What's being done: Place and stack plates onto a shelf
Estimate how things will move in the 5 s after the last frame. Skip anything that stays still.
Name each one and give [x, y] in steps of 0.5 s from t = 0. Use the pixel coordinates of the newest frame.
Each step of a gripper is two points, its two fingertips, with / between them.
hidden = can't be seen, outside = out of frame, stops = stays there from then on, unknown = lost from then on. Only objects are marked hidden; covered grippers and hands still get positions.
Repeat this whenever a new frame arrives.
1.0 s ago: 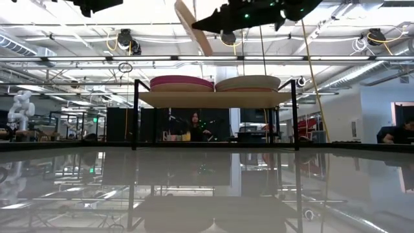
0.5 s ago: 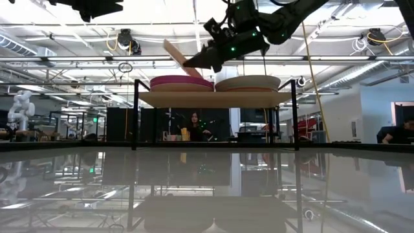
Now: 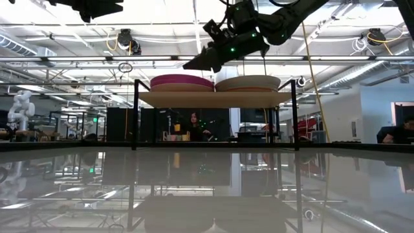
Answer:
robot's left gripper: [125, 10]/[125, 1] outside [102, 11]/[102, 10] [103, 22]/[103, 21] [108, 43]/[108, 42] [109, 48]/[108, 47] stops
robot's right gripper: [187, 65]/[187, 64] [225, 19]/[226, 19] [288, 9]/[288, 9] [307, 34]/[307, 34] [312, 55]/[312, 55] [311, 64]/[311, 64] stops

